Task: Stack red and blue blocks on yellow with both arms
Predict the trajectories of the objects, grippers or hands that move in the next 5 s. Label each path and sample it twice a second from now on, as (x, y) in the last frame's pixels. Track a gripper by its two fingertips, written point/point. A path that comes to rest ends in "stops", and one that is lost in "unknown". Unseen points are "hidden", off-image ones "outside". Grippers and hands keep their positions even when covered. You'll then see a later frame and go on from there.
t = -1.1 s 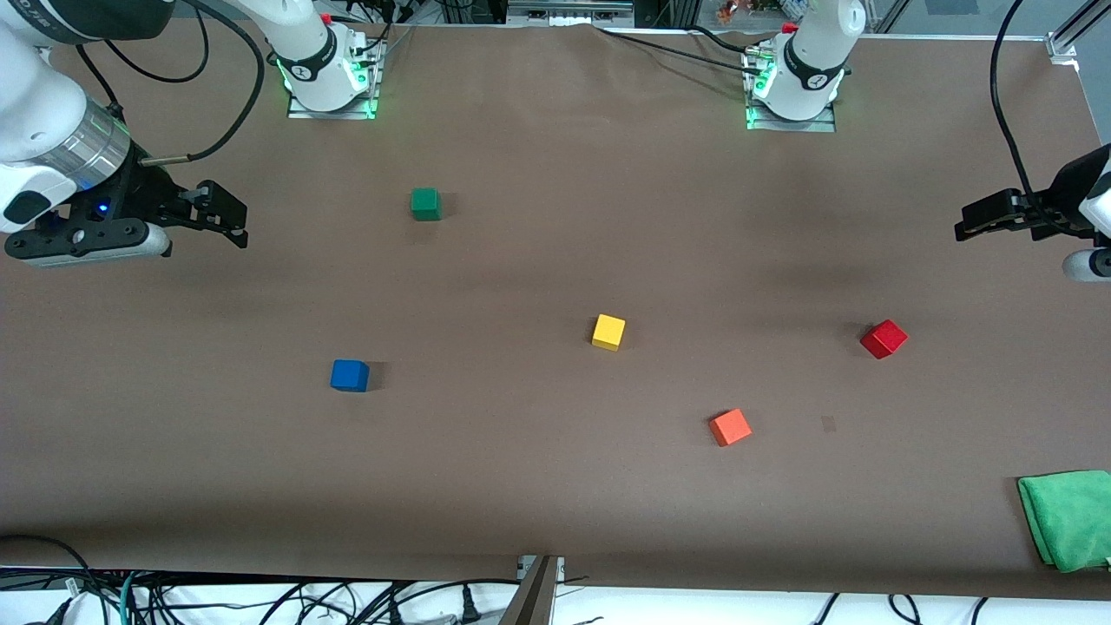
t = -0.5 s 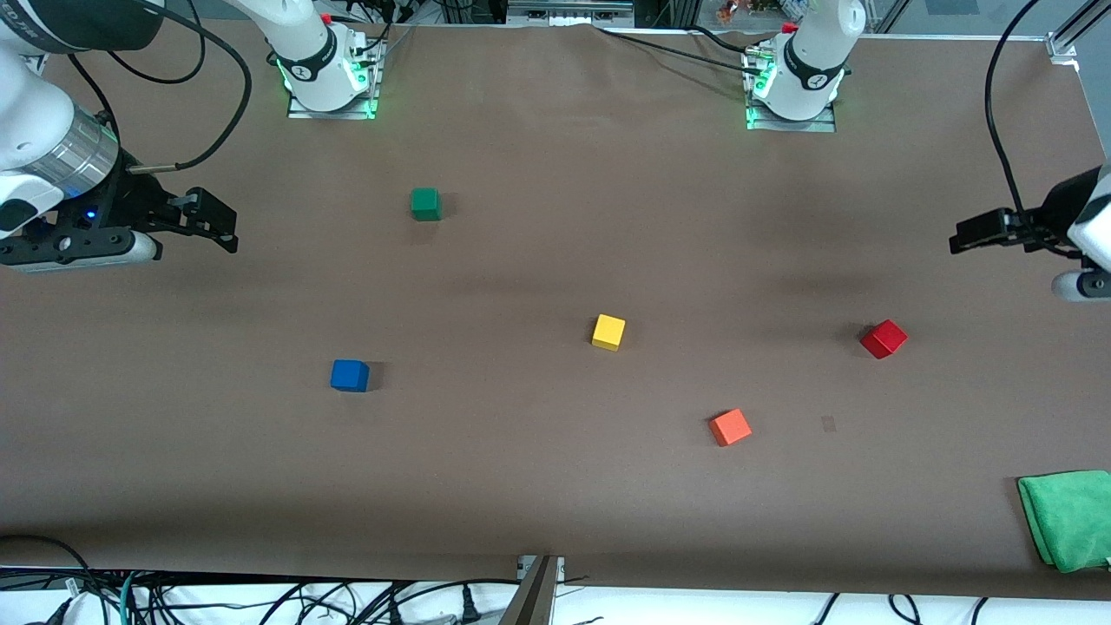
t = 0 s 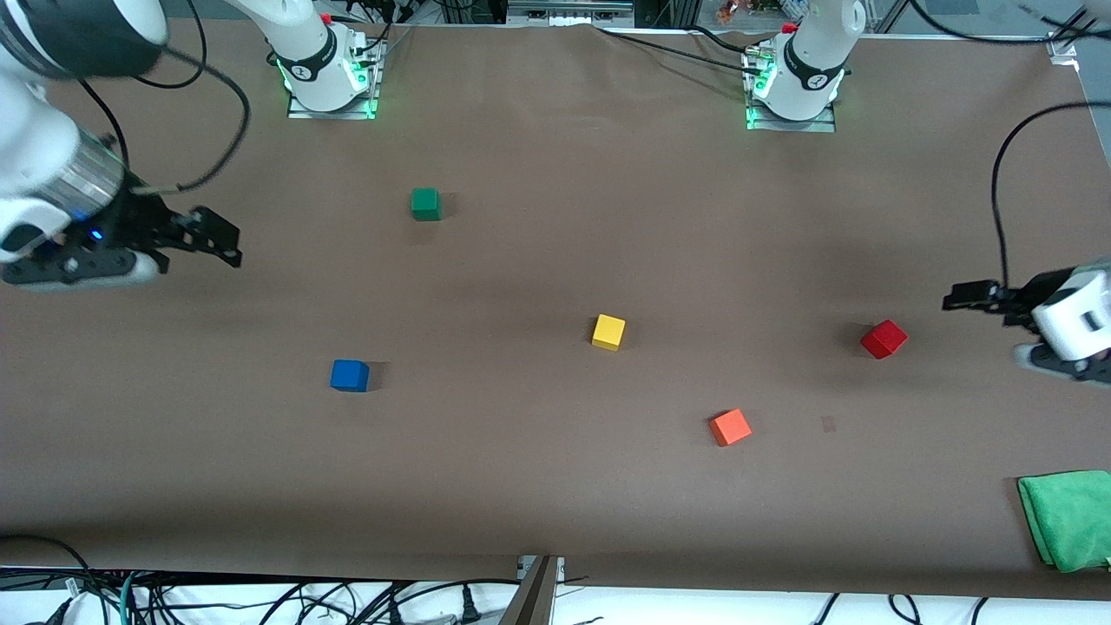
red block: (884, 339) (884, 339) (884, 339) (882, 339) (875, 341) (826, 343) (745, 335) hidden (613, 318) stops
blue block: (349, 375) (349, 375) (349, 375) (349, 375) (345, 370) (323, 353) (301, 336) (312, 335) (315, 334) (319, 332) (325, 330)
robot's left gripper: (947, 304)/(1003, 318) (896, 326)/(939, 356) (877, 323)/(917, 354) (874, 319)/(912, 348) (877, 325)/(899, 342) (833, 334)/(858, 350) (690, 307)/(718, 317) (626, 305)/(653, 312) (599, 303)/(626, 310) stops
robot's right gripper: (169, 268)/(236, 263) (269, 331)/(324, 322) (313, 379)/(360, 371) (326, 380)/(368, 378) (333, 381)/(359, 380) (303, 355)/(333, 352) (286, 339)/(320, 335) (293, 337)/(327, 335) (296, 336)/(330, 335) (297, 336)/(331, 335) (308, 333)/(342, 333)

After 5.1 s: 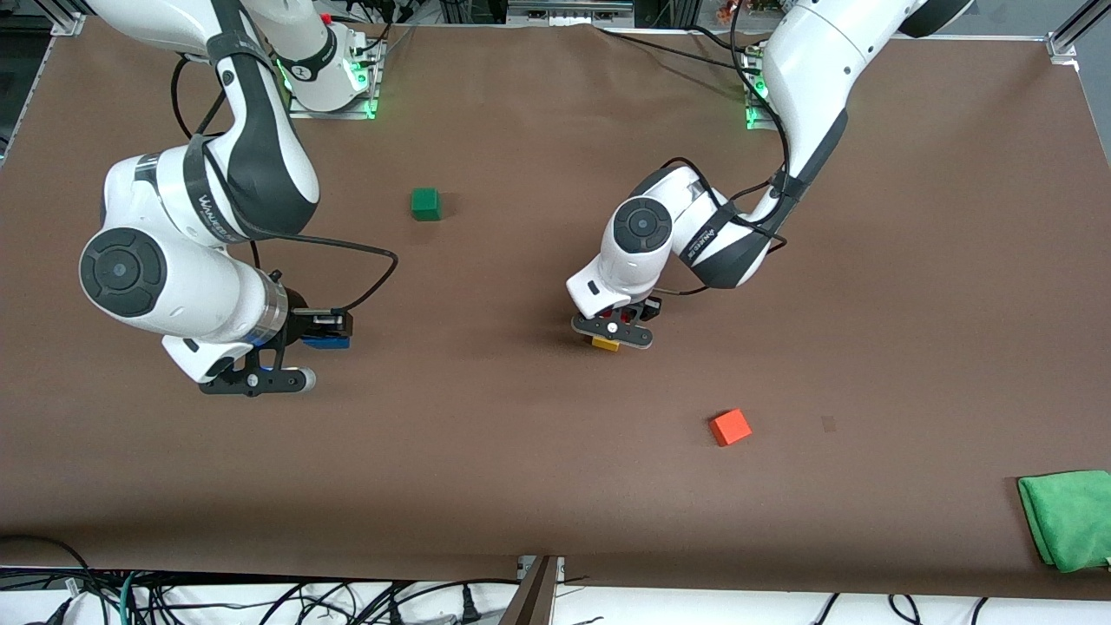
blue block: (326, 330) (326, 330) (405, 322) (488, 313) (572, 305) (606, 310) stops
robot's left gripper: (600, 309)/(626, 316) (599, 313)/(626, 319) (602, 312)/(652, 321) (695, 339)/(754, 340) (853, 317)/(921, 320) (946, 255)/(1018, 253) (939, 244)/(1008, 242) stops
robot's right gripper: (308, 333)/(342, 333) (308, 333)/(342, 333) (318, 331)/(352, 330) (410, 311)/(443, 317) (559, 299)/(587, 310) (595, 306)/(623, 316) (594, 310)/(622, 319) (595, 310)/(622, 318) (590, 309)/(629, 321) (544, 310)/(594, 329) (336, 300)/(397, 312)

